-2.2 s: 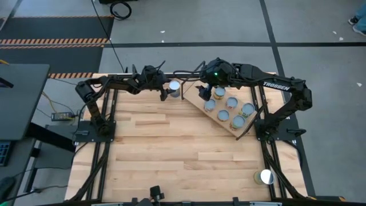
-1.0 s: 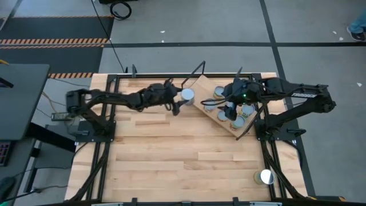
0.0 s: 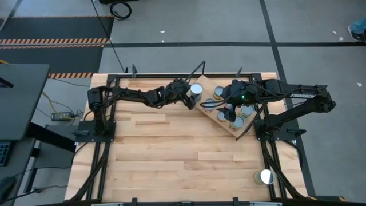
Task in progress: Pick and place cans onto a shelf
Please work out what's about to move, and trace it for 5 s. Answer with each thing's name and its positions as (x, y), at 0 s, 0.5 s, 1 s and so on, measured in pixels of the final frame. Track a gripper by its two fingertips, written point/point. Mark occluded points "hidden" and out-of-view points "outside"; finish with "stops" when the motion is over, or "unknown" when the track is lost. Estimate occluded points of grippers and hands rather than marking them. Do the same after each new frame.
robot's left gripper: (192, 86)/(198, 94) (192, 88)/(198, 96) (190, 87)/(197, 94) (189, 88)/(197, 94) (189, 87)/(197, 94) (190, 87)/(198, 94) (191, 87)/(198, 94) (191, 87)/(199, 94) (192, 87)/(199, 95) (188, 87)/(197, 97) (177, 101)/(183, 113)
robot's right gripper: (217, 110)/(220, 96) (217, 112)/(220, 98) (217, 113)/(220, 100) (218, 115)/(220, 102) (219, 115)/(221, 102) (220, 116)/(222, 103) (220, 116)/(222, 103) (220, 118)/(222, 105) (220, 119)/(222, 106) (220, 120)/(221, 106) (219, 142)/(217, 127)

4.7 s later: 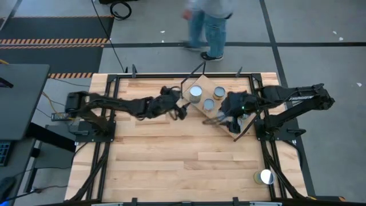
robot's left gripper: (182, 90)/(191, 101) (176, 107)/(182, 118) (188, 105)/(192, 111) (188, 95)/(192, 99) (187, 92)/(190, 95) (191, 98)/(191, 98) (204, 100)/(204, 100) (199, 86)/(199, 86) stops
robot's right gripper: (219, 125)/(219, 111) (220, 159)/(218, 143) (238, 184)/(237, 168) (261, 193)/(265, 178) (259, 189)/(264, 175) (254, 182)/(259, 168) (253, 180)/(258, 166) (253, 178)/(257, 163) stops

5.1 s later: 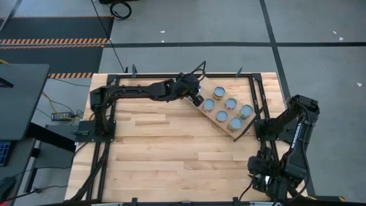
tall can with yellow-green label: (264, 177) (264, 177) (264, 177) (264, 177) (256, 159) (234, 115) (215, 80) (212, 80) (208, 81) stops
robot's left gripper: (199, 86)/(200, 88) (197, 108)/(200, 114) (195, 130)/(197, 139) (195, 131)/(198, 140) (178, 121)/(181, 128) (159, 114)/(162, 120) (152, 109)/(154, 115) (152, 103)/(155, 108) stops
robot's right gripper: (250, 175)/(253, 160) (257, 181)/(257, 164) (265, 186)/(265, 169) (267, 187)/(267, 170) (258, 185)/(257, 170) (213, 138)/(215, 125) (211, 79)/(220, 71) (207, 77)/(215, 71) (204, 80)/(213, 75) (203, 82)/(213, 77) (200, 79)/(210, 74)

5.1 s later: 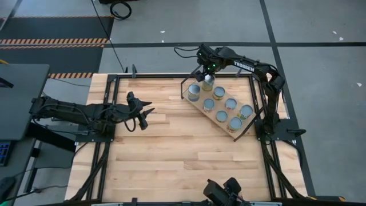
robot's left gripper: (152, 103)/(155, 108) (153, 104)/(156, 109) (160, 109)/(160, 111) (155, 109)/(155, 109) (150, 104)/(150, 104) (146, 108)/(146, 108) (141, 107)/(141, 107) stops
robot's right gripper: (199, 78)/(209, 73) (203, 70)/(212, 65) (205, 89)/(207, 84) (218, 123)/(218, 122) (227, 127)/(227, 127) (236, 125)/(236, 125) (248, 124)/(248, 124) (247, 126)/(247, 126) (239, 132)/(239, 131) stops

